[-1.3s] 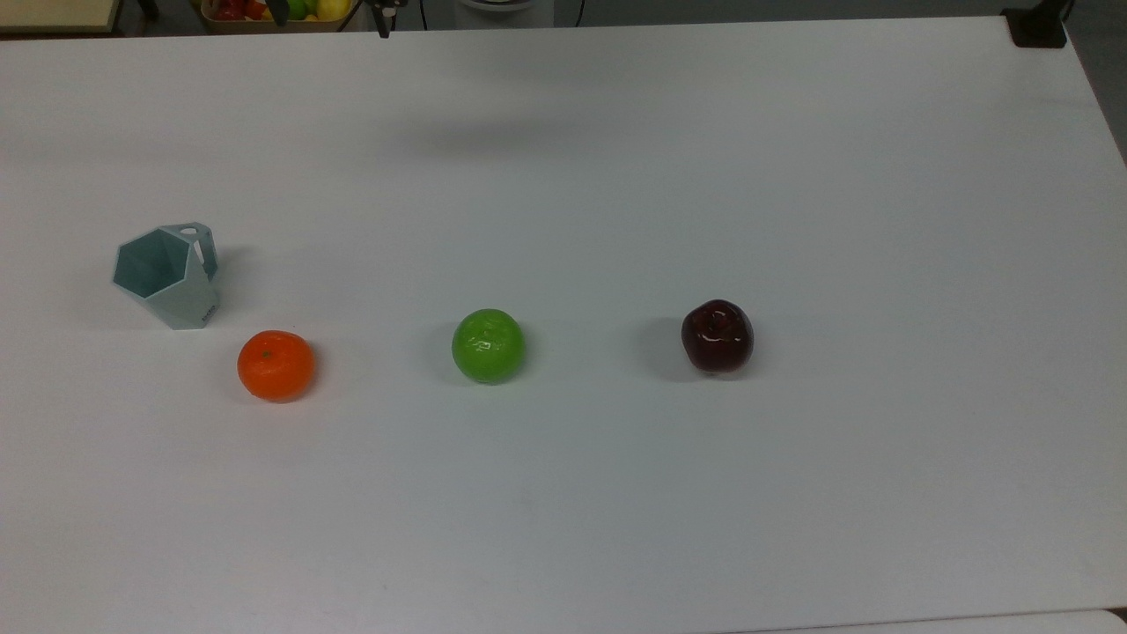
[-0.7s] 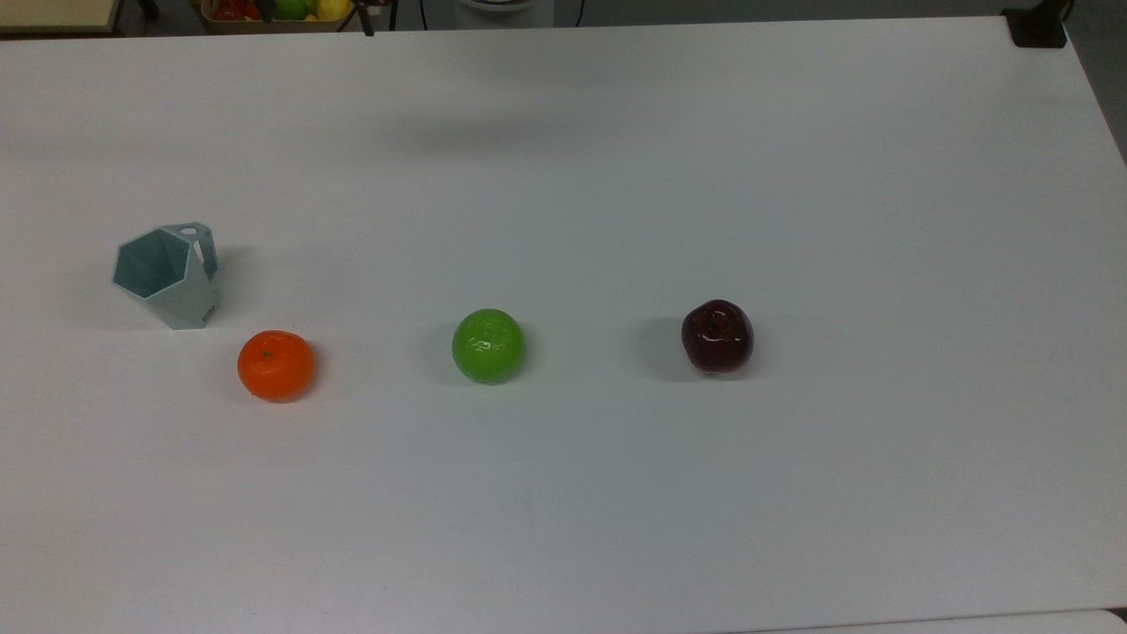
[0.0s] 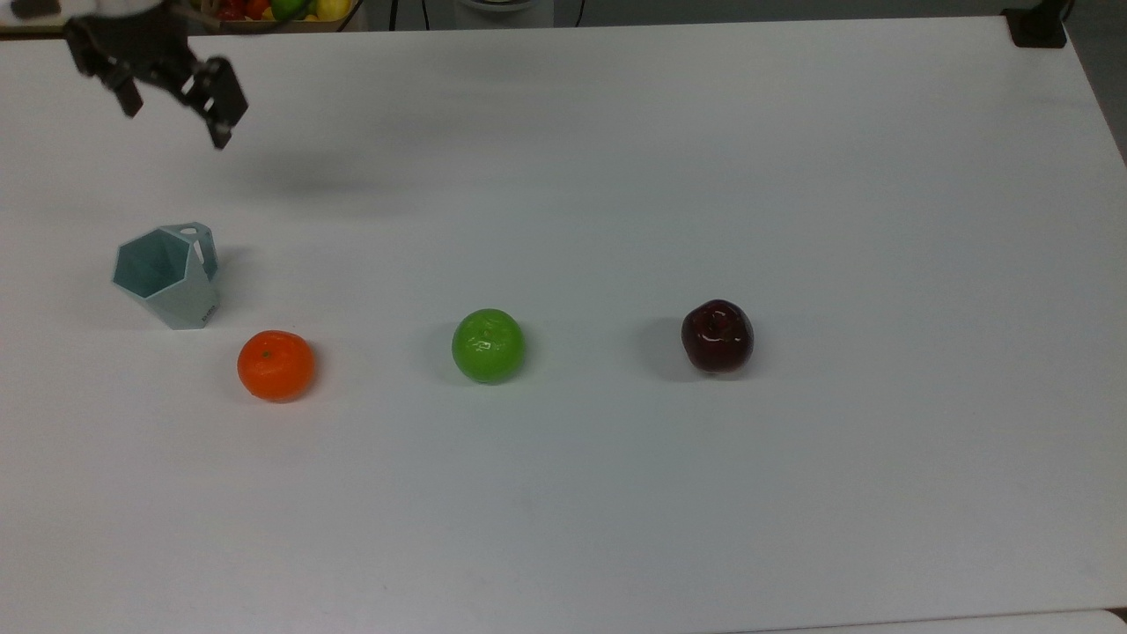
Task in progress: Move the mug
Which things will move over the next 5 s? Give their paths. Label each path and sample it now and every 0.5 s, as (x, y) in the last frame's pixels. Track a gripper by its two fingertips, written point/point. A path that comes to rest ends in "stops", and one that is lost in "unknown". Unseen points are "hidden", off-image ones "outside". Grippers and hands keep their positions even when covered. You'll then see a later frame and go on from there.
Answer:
light blue hexagonal mug: (169, 275) (169, 275) (169, 275) (169, 275) (168, 275) (164, 276) (164, 243) (301, 188) (433, 171) (454, 194) (458, 204)
gripper: (140, 117)/(219, 145) (141, 186)/(211, 212) (149, 216)/(215, 242) (162, 234)/(222, 257) (185, 249)/(211, 259) (188, 251)/(208, 258) (174, 224)/(195, 231) (289, 142)/(313, 144) (427, 143)/(449, 142) (450, 172)/(472, 172) (447, 174)/(482, 175)

